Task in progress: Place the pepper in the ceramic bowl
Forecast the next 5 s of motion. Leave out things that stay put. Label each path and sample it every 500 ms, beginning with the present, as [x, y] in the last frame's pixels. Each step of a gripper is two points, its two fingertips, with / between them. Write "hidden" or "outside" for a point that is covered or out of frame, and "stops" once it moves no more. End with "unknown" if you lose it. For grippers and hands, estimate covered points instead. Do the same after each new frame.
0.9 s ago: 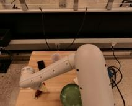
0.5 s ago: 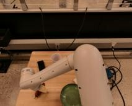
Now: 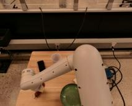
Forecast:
dark red pepper: [40, 90] [40, 89] [40, 88] [42, 86] [44, 84] [47, 82] [50, 81] [55, 81] [58, 81] [60, 82] [62, 83]
robot's right gripper: [43, 92]/[35, 89] [40, 90]/[38, 89] [42, 90]/[37, 87] [42, 87]/[39, 86] [44, 85]/[43, 84] [48, 84]/[46, 82] [52, 82]/[51, 81] [56, 82]/[55, 81] [58, 82]/[57, 82] [61, 83]/[60, 82] [63, 85]/[62, 84]

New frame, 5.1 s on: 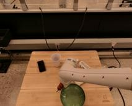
dark red pepper: [63, 83] [65, 85] [68, 85] [69, 86] [69, 87] [70, 87] [70, 87] [70, 87] [71, 87] [73, 93] [76, 99]
robot's right gripper: [63, 85]/[62, 84] [65, 86]/[64, 85] [68, 87]/[67, 86] [69, 88]/[68, 87] [69, 89]/[68, 88] [70, 89]/[69, 88] [70, 90]/[69, 88] [72, 92]/[67, 86] [76, 95]/[65, 83] stops

